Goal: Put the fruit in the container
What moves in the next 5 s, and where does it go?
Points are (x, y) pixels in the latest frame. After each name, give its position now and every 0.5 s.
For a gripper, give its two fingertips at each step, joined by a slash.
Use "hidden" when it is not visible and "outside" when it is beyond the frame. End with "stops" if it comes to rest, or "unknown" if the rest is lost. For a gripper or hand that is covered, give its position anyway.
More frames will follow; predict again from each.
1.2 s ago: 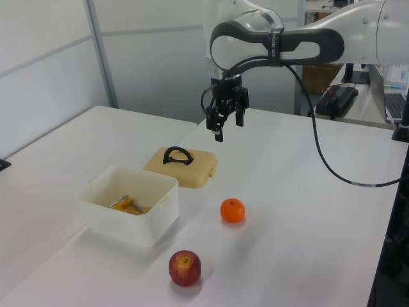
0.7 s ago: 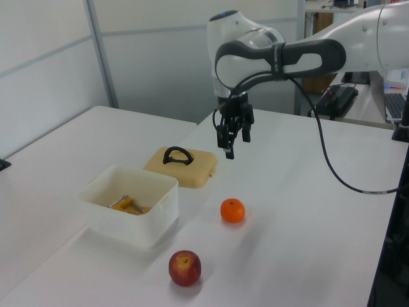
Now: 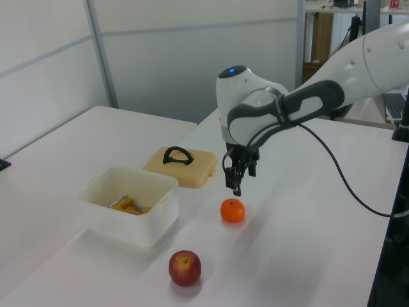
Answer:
orange: (233, 210) (233, 210) (233, 210) (215, 177) (181, 168) (157, 190) (150, 202) stops
red apple: (185, 268) (185, 268) (185, 268) (185, 268) (185, 268) (185, 268) (185, 268) (185, 268) (185, 268) (184, 267) (169, 240)
gripper: (252, 176)/(238, 194) (245, 195)/(230, 215) (242, 205)/(227, 224) (224, 176)/(208, 190) (188, 165)/(165, 170) (173, 178)/(143, 182) (177, 187)/(150, 201) (190, 227)/(167, 249) (194, 250)/(173, 276) (195, 255)/(177, 279) (183, 233)/(162, 253)

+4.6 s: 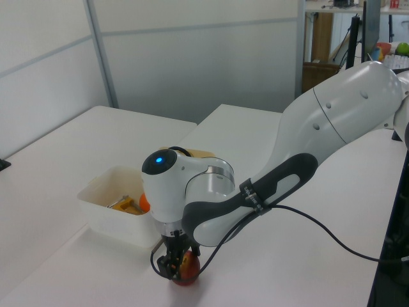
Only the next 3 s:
red apple: (184, 267) (166, 232) (153, 196) (142, 201) (140, 218) stops
gripper: (195, 255)/(177, 278) (179, 222)/(158, 240) (168, 180)/(142, 189) (163, 179)/(134, 184) (166, 175)/(137, 183) (205, 170)/(186, 187) (226, 144)/(209, 162)

